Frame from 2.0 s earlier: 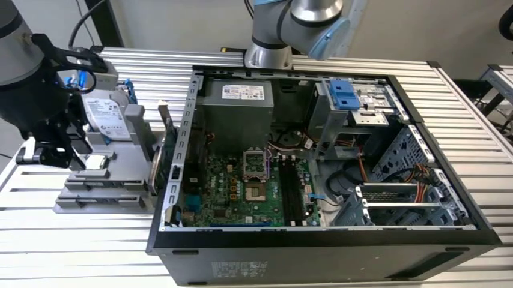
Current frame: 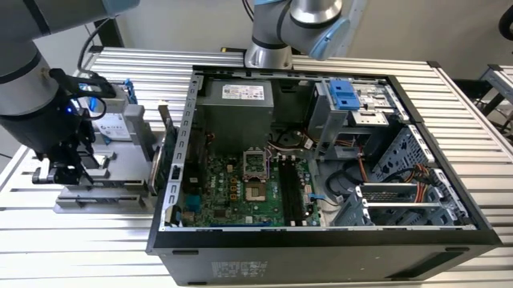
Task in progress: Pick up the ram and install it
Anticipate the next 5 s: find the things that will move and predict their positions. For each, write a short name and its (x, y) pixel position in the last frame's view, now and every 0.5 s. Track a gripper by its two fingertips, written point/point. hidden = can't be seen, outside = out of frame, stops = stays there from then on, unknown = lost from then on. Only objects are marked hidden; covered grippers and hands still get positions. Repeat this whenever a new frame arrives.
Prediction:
gripper: (93, 151)/(77, 196) (95, 157)/(79, 201) (96, 162)/(80, 207) (98, 165)/(81, 210) (101, 169)/(84, 213) (103, 172)/(86, 216) (104, 174)/(88, 218) (106, 177)/(90, 220) (106, 177)/(90, 220) (101, 201)/(101, 201) (101, 201)/(101, 201)

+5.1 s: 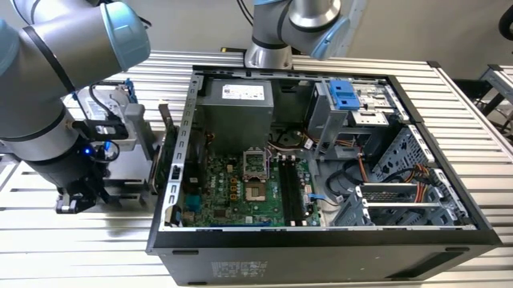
RAM stick: (100, 199) (100, 199) (97, 197) (93, 192) (87, 185) (82, 177) (77, 170) (72, 162) (67, 155) (61, 144) (55, 135)
gripper: (101, 201)/(101, 201) (101, 201)/(101, 201) (101, 199)/(101, 199) (96, 193)/(96, 193) (91, 186)/(91, 186) (85, 179)/(85, 179) (80, 171)/(80, 171) (75, 164)/(75, 164) (69, 155)/(69, 155) (61, 145)/(61, 145) (53, 134)/(53, 134)

